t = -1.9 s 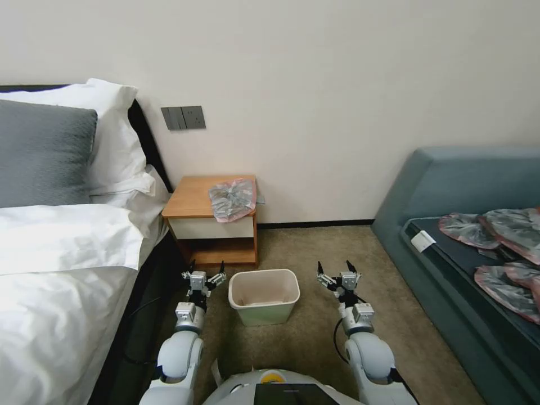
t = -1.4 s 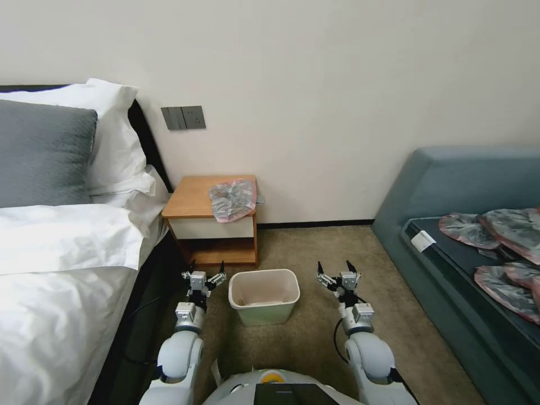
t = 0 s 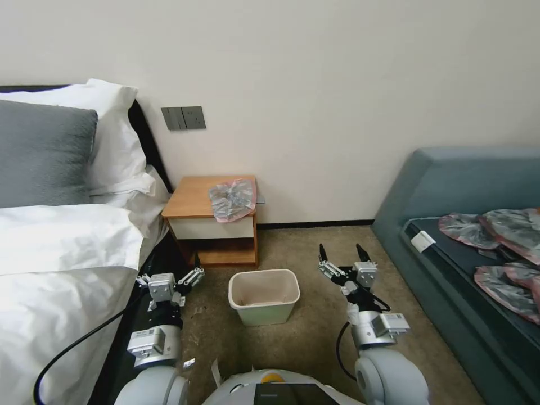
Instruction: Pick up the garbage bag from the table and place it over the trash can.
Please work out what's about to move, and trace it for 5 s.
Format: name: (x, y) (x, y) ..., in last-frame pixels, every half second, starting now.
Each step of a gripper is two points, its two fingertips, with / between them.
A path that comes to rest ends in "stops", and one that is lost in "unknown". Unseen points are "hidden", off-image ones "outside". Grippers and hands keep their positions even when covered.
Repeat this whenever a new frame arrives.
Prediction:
gray garbage bag with red rim: (234, 200) (234, 200) (234, 200) (234, 200) (234, 200) (234, 200) (233, 200) (233, 200) (232, 209) (231, 231) (227, 250)
robot's left gripper: (155, 256)/(196, 251) (158, 255)/(198, 251) (163, 252)/(201, 248) stops
robot's right gripper: (356, 245)/(320, 245) (326, 235)/(300, 231) (303, 226)/(287, 217) (281, 219)/(270, 206) (270, 208)/(266, 191) (266, 208)/(262, 191) (260, 200)/(258, 192) (258, 196)/(258, 196) (260, 199)/(260, 199) (260, 217)/(260, 216) (248, 234)/(248, 234)

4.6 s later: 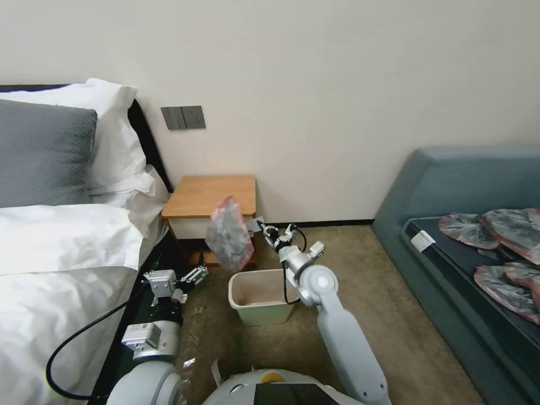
gray garbage bag with red rim: (230, 235) (226, 254) (228, 264) (230, 273) (232, 283) (234, 290) (237, 291) (244, 289) stops
robot's left gripper: (164, 253)/(202, 250) (164, 253)/(202, 249) (160, 250)/(199, 247) (160, 251)/(199, 247) (161, 251)/(200, 248) (162, 249)/(201, 246) (163, 247)/(202, 244) (170, 247)/(208, 245) (191, 264)/(220, 264) (209, 286)/(231, 287) (214, 289)/(232, 289)
robot's right gripper: (258, 221)/(258, 221) (246, 233)/(246, 233) (236, 229)/(236, 229) (250, 255)/(250, 255) (262, 268)/(262, 268) (265, 276)/(265, 276) (272, 282)/(267, 271) (285, 284)/(275, 260) (292, 281)/(281, 256) (293, 283)/(283, 258) (299, 284)/(289, 260)

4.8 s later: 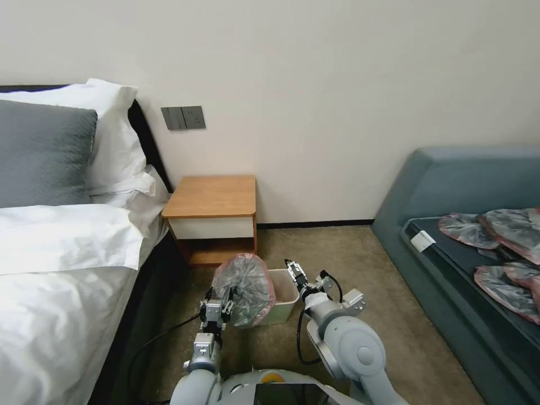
gray garbage bag with red rim: (244, 289) (246, 290) (248, 290) (249, 289) (249, 288) (248, 287) (245, 283) (240, 273) (231, 267) stops
pale green trash can: (264, 296) (264, 296) (264, 296) (264, 296) (264, 295) (263, 293) (261, 288) (256, 278) (247, 272) stops
robot's left gripper: (213, 288)/(232, 289) (216, 287)/(234, 287) (221, 286)/(238, 286) (221, 286)/(238, 286) (224, 286)/(240, 285) (229, 286)/(238, 285) (228, 277)/(230, 276) (220, 265)/(222, 265) (207, 258)/(210, 257) stops
robot's right gripper: (296, 284)/(286, 260) (299, 285)/(288, 260) (301, 285)/(290, 260) (302, 285)/(291, 261) (305, 286)/(293, 262) (305, 286)/(293, 261) (305, 265)/(293, 243) (278, 242)/(265, 222) (258, 254)/(241, 238) (253, 247)/(241, 235) (252, 241)/(249, 237)

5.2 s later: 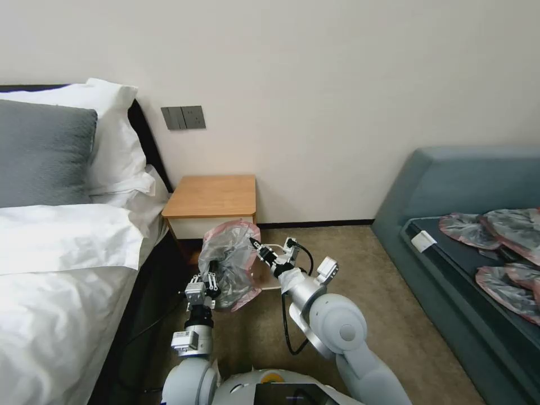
gray garbage bag with red rim: (229, 264) (233, 263) (243, 262) (242, 262) (242, 261) (241, 260) (242, 258) (243, 256) (242, 255) (239, 253) (236, 252)
pale green trash can: (246, 270) (249, 265) (252, 261) (252, 260) (252, 260) (252, 259) (253, 257) (254, 254) (253, 253) (250, 252) (247, 251)
robot's left gripper: (207, 257)/(210, 257) (204, 260)/(207, 259) (208, 258)/(210, 258) (209, 255)/(212, 255) (206, 253)/(208, 252) (206, 251)/(209, 250) (206, 248)/(208, 247) (209, 247)/(211, 246) (207, 247)/(209, 246) stops
robot's right gripper: (251, 239)/(251, 239) (263, 233)/(263, 233) (279, 225)/(279, 225) (283, 229)/(283, 229) (281, 232)/(281, 232) (281, 238)/(275, 232) (292, 244)/(280, 229) (293, 241)/(281, 226) (293, 241)/(282, 226) (291, 240)/(283, 223) (297, 239)/(290, 222)

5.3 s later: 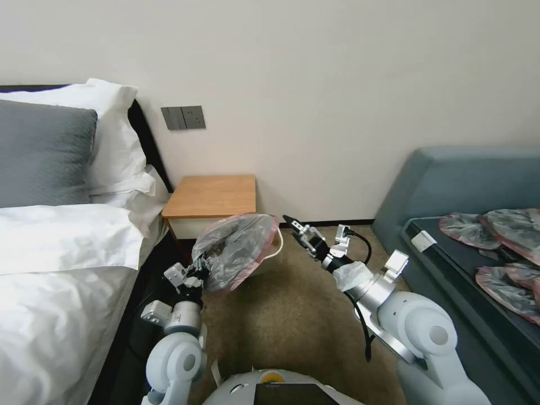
gray garbage bag with red rim: (234, 251) (232, 248) (231, 246) (232, 245) (232, 245) (232, 244) (232, 243) (234, 239) (236, 235) (237, 232) (238, 230)
pale green trash can: (245, 251) (242, 246) (241, 245) (241, 244) (242, 244) (243, 243) (243, 243) (242, 240) (242, 238) stops
robot's left gripper: (202, 249)/(203, 247) (198, 244)/(200, 243) (195, 238)/(198, 237) (195, 236)/(197, 235) (196, 235)/(199, 234) (196, 236)/(198, 235) (197, 238)/(199, 237) (197, 240)/(199, 238) (198, 238)/(199, 236) stops
robot's right gripper: (293, 234)/(286, 217) (266, 250)/(251, 238) (272, 250)/(254, 237) (274, 246)/(255, 234) (271, 244)/(253, 231) (263, 241)/(253, 233) (258, 240)/(257, 239) (263, 238)/(263, 238) (272, 232)/(272, 232) (278, 227)/(278, 226) (281, 226)/(279, 224)

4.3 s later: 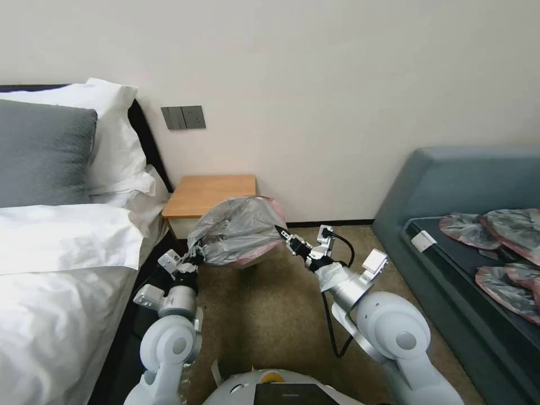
robot's right gripper: (277, 227)/(277, 227) (280, 225)/(280, 225) (281, 231)/(274, 224) (291, 243)/(277, 229) (295, 215)/(283, 201) (287, 208)/(278, 193) (284, 205)/(279, 194) (280, 201)/(279, 199) (281, 200)/(281, 200) (286, 204)/(286, 204) (289, 209)/(289, 209)

